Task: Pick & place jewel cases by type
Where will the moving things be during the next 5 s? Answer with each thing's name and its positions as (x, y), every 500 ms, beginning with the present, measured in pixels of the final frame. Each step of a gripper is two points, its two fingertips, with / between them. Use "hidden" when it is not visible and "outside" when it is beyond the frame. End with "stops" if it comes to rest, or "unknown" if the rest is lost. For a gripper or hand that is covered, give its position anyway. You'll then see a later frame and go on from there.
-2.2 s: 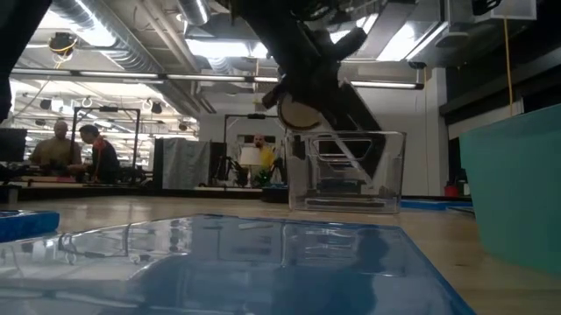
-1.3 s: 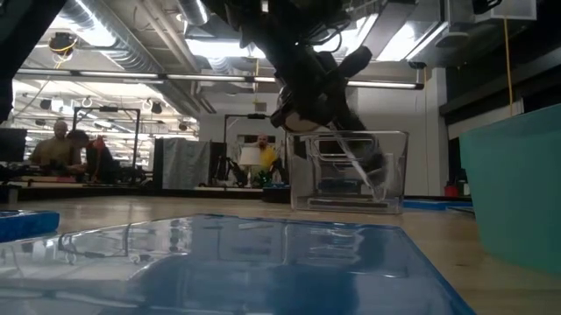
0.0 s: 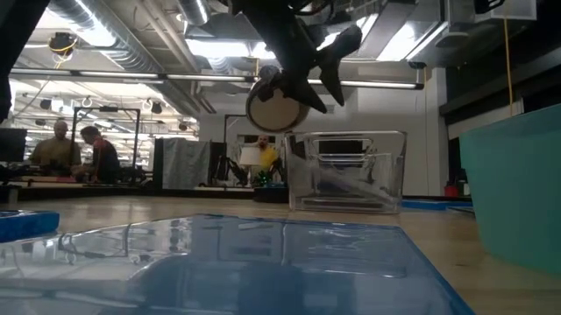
clear jewel case with black insert: (338, 181) (343, 194) (345, 202) stops
blue Blu-ray case: (10, 226) (10, 226) (10, 226) (10, 226) (10, 226) (25, 224) (83, 219) (110, 213) (110, 213) (110, 213) (116, 214)
robot's left gripper: (329, 110)/(344, 103) (334, 57)/(348, 47) outside (169, 2)/(169, 1) outside outside (72, 235)/(72, 236) (131, 135)/(131, 136) (68, 116)/(70, 116) (51, 176)/(74, 173) (59, 215)/(88, 206)
robot's right gripper: outside outside outside (448, 2)/(447, 3) outside outside outside (370, 20)/(369, 21) (301, 110)/(300, 110) (256, 185)/(256, 185) (259, 224)/(258, 224)

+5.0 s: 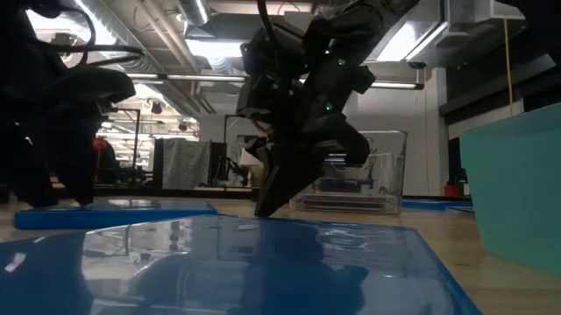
blue Blu-ray case: (116, 214) (158, 213) (186, 213) (200, 205) (197, 165) (189, 128) (179, 92) hidden hidden hidden hidden
robot's left gripper: (59, 215)/(88, 206) (96, 216)/(125, 202) (123, 219)/(151, 204) (135, 205)/(160, 188) (171, 141)/(190, 121) (179, 155)/(193, 142) (153, 115)/(154, 113) (157, 1)/(157, 0) outside outside outside
robot's right gripper: (259, 224)/(258, 224) (251, 218)/(251, 218) (251, 217)/(251, 217) (251, 216)/(251, 215) (245, 219)/(245, 219) (245, 219)/(244, 219) (226, 155)/(226, 155) outside outside outside outside

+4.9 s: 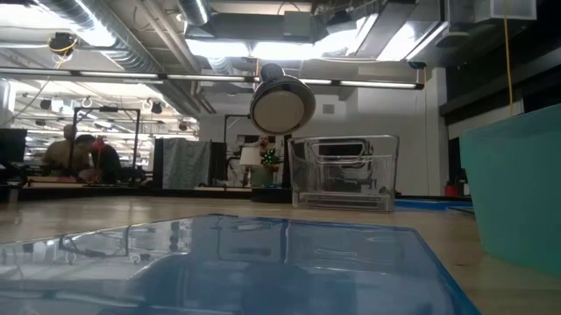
blue Blu-ray case: hidden hidden hidden hidden hidden hidden hidden hidden (469, 3) hidden (532, 70)
robot's left gripper: outside outside outside outside outside outside outside outside outside (158, 19)/(157, 16) (155, 27)/(153, 25)

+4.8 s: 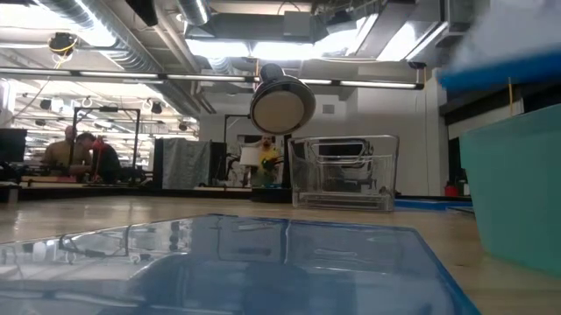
blue Blu-ray case: (517, 39) (554, 116) (543, 140) (535, 136) (550, 175) hidden hidden hidden hidden hidden hidden
blue Blu-ray case: (235, 269) (235, 269) (235, 269) (235, 269) (235, 269) (235, 269) (235, 269) (235, 269) (235, 269) (224, 265) (232, 239)
teal plastic bin: (528, 188) (524, 188) (508, 186) (501, 188) stops
robot's left gripper: (153, 26)/(151, 24) (157, 28)/(155, 27) (157, 28)/(155, 26) (167, 29)/(165, 28) (177, 26)/(175, 24) (179, 25)/(177, 23) (180, 25)/(180, 22) outside (303, 56)/(304, 56) (282, 235)/(282, 235) (273, 232)/(273, 232)
robot's right gripper: outside outside outside outside outside outside outside (454, 2)/(454, 5) outside outside (450, 6)/(450, 7)

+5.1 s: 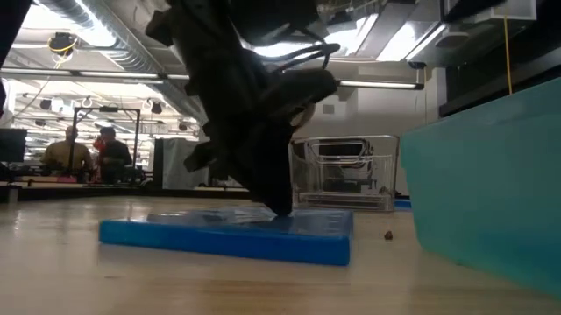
clear jewel case with black insert: (344, 199) (344, 199) (346, 200) (348, 200) (354, 198) (357, 199) (358, 198) (346, 201) (344, 202) (349, 202) (355, 201)
clear plastic bin: (345, 173) (345, 173) (346, 174) (348, 174) (353, 171) (357, 172) (353, 166) (346, 170) (345, 171) (350, 172) (356, 173)
blue Blu-ray case: (235, 233) (247, 222) (243, 220) (239, 218) stops
robot's left gripper: (270, 232)/(270, 232) (271, 227)/(271, 227) (244, 133)/(244, 133) (168, 152)/(168, 152) (168, 189)/(172, 187) (168, 189)/(174, 187) (167, 189)/(175, 186) (164, 189)/(174, 186) (161, 189)/(171, 186) (161, 187)/(171, 184) (166, 185)/(176, 182)
robot's right gripper: (450, 24)/(450, 24) (421, 63)/(420, 63) (403, 83)/(403, 83) (352, 156)/(352, 156) (350, 171)/(350, 171) (335, 127)/(334, 127) (350, 197)/(350, 197) (331, 157)/(331, 157) (318, 170)/(318, 170) (340, 209)/(340, 209) (346, 223)/(346, 223)

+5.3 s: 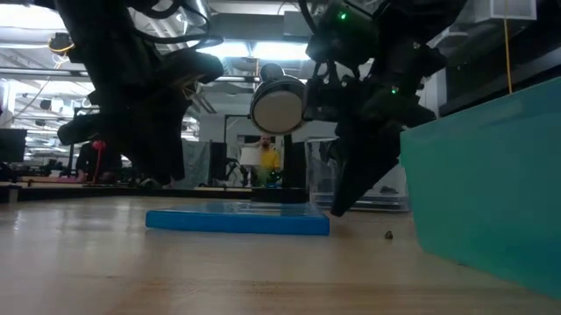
blue Blu-ray case: (238, 218) (238, 218) (241, 218) (249, 204) (244, 184) (229, 168) (219, 109) (212, 20) hidden hidden hidden
robot's left gripper: (168, 185)/(178, 181) (177, 185)/(198, 177) (185, 224)/(217, 214) (204, 198)/(235, 181) (243, 147)/(272, 119) (229, 172)/(240, 165) (195, 94)/(195, 93) outside outside outside outside
robot's right gripper: (333, 221)/(332, 221) (330, 236)/(330, 236) (326, 236)/(326, 236) (323, 234)/(323, 234) (314, 230)/(314, 230) (316, 230)/(316, 230) (272, 89)/(272, 89) outside outside outside outside

